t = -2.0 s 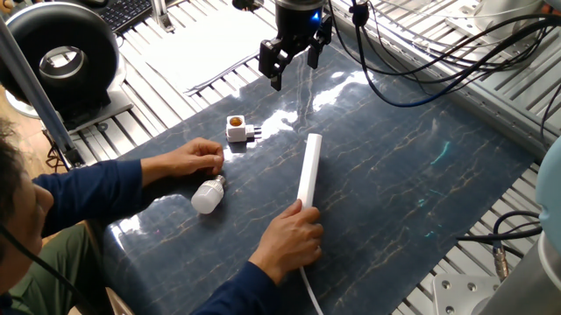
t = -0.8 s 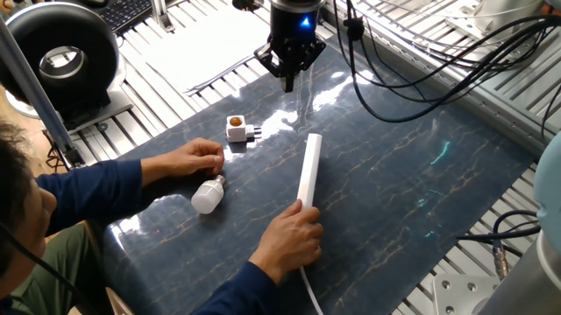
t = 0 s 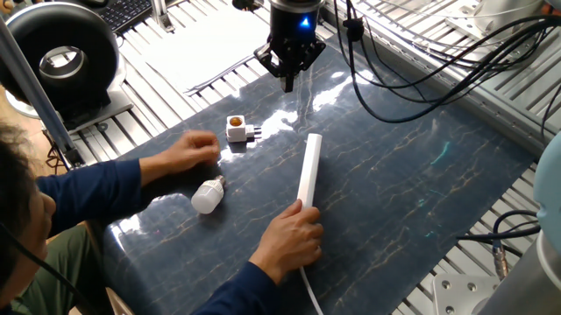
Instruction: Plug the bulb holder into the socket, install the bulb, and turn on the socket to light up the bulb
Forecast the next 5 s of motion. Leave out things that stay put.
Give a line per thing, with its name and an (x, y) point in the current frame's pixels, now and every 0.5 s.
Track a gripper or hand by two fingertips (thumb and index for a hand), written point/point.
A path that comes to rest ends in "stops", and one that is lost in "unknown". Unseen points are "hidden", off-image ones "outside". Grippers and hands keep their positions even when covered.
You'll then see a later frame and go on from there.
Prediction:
white plug-in bulb holder: (240, 129) (240, 129) (240, 129) (243, 135) (245, 141) (249, 149) (254, 156) (261, 149) (264, 145) (264, 145) (272, 137)
hand on the left: (216, 154)/(218, 146) (216, 137)/(214, 125) (220, 142)/(218, 121) (228, 147)/(225, 124) (236, 152)/(231, 128) (242, 159)/(239, 134) (247, 166)/(245, 139) (254, 159)/(251, 134) (257, 156)/(253, 131) (257, 156)/(253, 131) (265, 148)/(262, 123)
gripper: (286, 89)/(287, 89) (289, 88)/(290, 88) (293, 86)/(294, 86) (283, 91)/(284, 91) (287, 87)/(288, 87) (285, 90)/(286, 90) (278, 79)/(279, 79) (287, 90)/(288, 90) (289, 92)/(290, 91) (282, 96)/(297, 89) (271, 91)/(292, 79)

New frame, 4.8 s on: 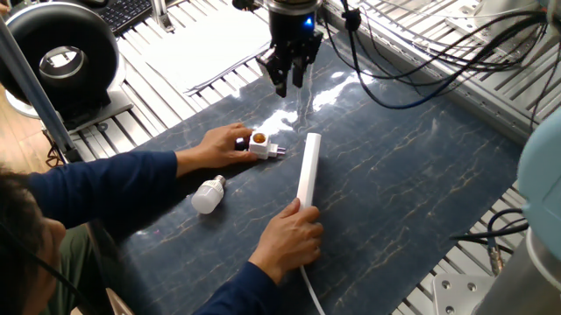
white plug-in bulb holder: (264, 145) (285, 125) (306, 104) (314, 97) (312, 97) (306, 101) (301, 104) (286, 111) (273, 117) (257, 125) (252, 126)
hand on the left: (257, 157)/(253, 131) (278, 135)/(275, 112) (300, 113)/(297, 92) (307, 105)/(305, 84) (306, 105)/(304, 84) (299, 109)/(298, 88) (294, 112)/(293, 91) (279, 120)/(278, 98) (267, 127)/(266, 104) (250, 134)/(247, 110) (245, 135)/(244, 112)
gripper: (278, 94)/(297, 84) (261, 90)/(277, 80) (258, 83)/(263, 79) (266, 74)/(267, 73) (275, 64)/(286, 53) (286, 51)/(299, 37) (287, 52)/(298, 38) (278, 59)/(290, 44) (261, 75)/(275, 60) (245, 87)/(260, 70) (238, 90)/(254, 74)

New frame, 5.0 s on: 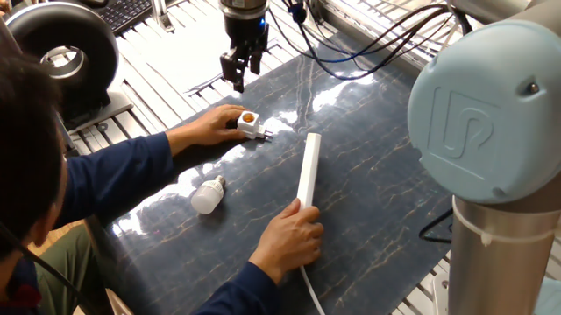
white plug-in bulb holder: (252, 126) (251, 126) (252, 125) (256, 128) (255, 126) (253, 125) (255, 127) (255, 127) (249, 120) (242, 112) (238, 114)
hand on the left: (245, 135)/(244, 112) (244, 135)/(243, 112) (246, 133)/(245, 110) (249, 136)/(248, 112) (248, 134)/(247, 111) (246, 133)/(245, 110) (248, 135)/(247, 111) (248, 135)/(247, 111) (242, 129)/(239, 106) (234, 122)/(229, 101) (232, 128)/(224, 105)
gripper: (238, 90)/(254, 74) (238, 87)/(254, 71) (240, 86)/(256, 70) (241, 88)/(256, 72) (241, 88)/(256, 72) (242, 86)/(258, 70) (240, 81)/(257, 65) (234, 87)/(252, 71) (229, 102)/(246, 85) (228, 115)/(241, 96) (233, 109)/(233, 108)

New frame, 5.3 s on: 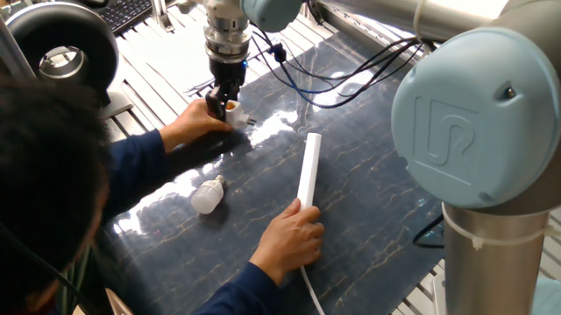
white plug-in bulb holder: (235, 114) (229, 118) (229, 113) (230, 103) (230, 99) (231, 99) (231, 98) (233, 100) (237, 101) (241, 111) (249, 119)
white power strip: (308, 184) (308, 184) (308, 184) (308, 184) (308, 184) (308, 184) (308, 184) (308, 184) (308, 184) (303, 178) (298, 173)
hand on the left: (230, 128)/(221, 104) (215, 123)/(213, 97) (225, 125)/(216, 103) (221, 115)/(216, 96) (221, 111)/(217, 95) (221, 110)/(217, 93) (221, 108)/(216, 92) (223, 110)/(217, 94) (201, 123)/(203, 114) (202, 141)/(202, 133) (204, 156)/(201, 149)
hand on the right: (299, 200)/(319, 210) (298, 200)/(318, 210) (298, 200)/(318, 210) (298, 200)/(318, 210) (298, 200)/(318, 210) (298, 200)/(318, 210) (298, 200)/(318, 210) (297, 199)/(318, 209) (297, 199)/(317, 209) (292, 187)/(315, 191) (288, 177)/(312, 175)
gripper: (230, 110)/(236, 102) (223, 111)/(235, 93) (220, 109)/(231, 91) (220, 107)/(230, 88) (221, 105)/(231, 86) (223, 103)/(231, 87) (224, 102)/(231, 89) (228, 99)/(229, 99) (231, 101)/(231, 100) (220, 111)/(221, 111) (242, 116)/(242, 116)

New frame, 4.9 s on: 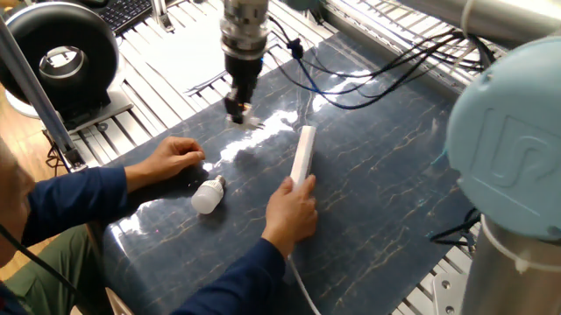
white plug-in bulb holder: (245, 118) (265, 121) (276, 124) (273, 131) stops
white power strip: (299, 174) (295, 171) (295, 169) (294, 168) (293, 167) (292, 166) (291, 165) stops
hand on the right: (288, 178)/(313, 176) (286, 174)/(308, 173) (284, 172)/(305, 172) (284, 171)/(304, 171) (283, 171)/(303, 171) (282, 170)/(302, 170) (280, 169)/(301, 170) stops
gripper: (238, 116)/(239, 116) (262, 120)/(263, 119) (271, 122)/(272, 122) (269, 129)/(270, 128) stops

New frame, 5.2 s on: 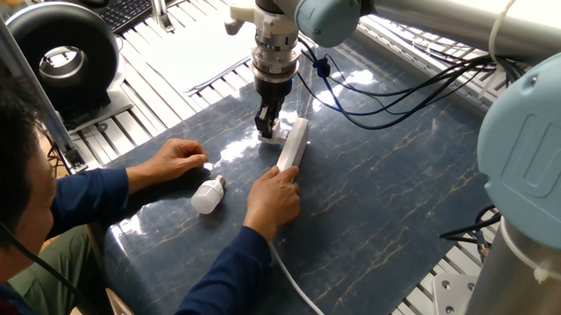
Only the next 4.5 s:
hand on the right: (276, 168)/(297, 168) (275, 168)/(296, 168) (274, 167)/(295, 167) (273, 167)/(295, 167) (274, 167)/(295, 168) (274, 167)/(298, 168) (273, 166)/(301, 157) (272, 166)/(304, 147) (267, 164)/(301, 145) (264, 162)/(297, 147)
gripper: (271, 130)/(271, 129) (273, 132)/(273, 131) (274, 132)/(275, 132) (278, 134)/(278, 133) (281, 137)/(281, 136) (291, 138)/(291, 138) (295, 136)/(295, 135) (286, 132)/(287, 132) (281, 131)/(281, 130) (278, 133)/(278, 133)

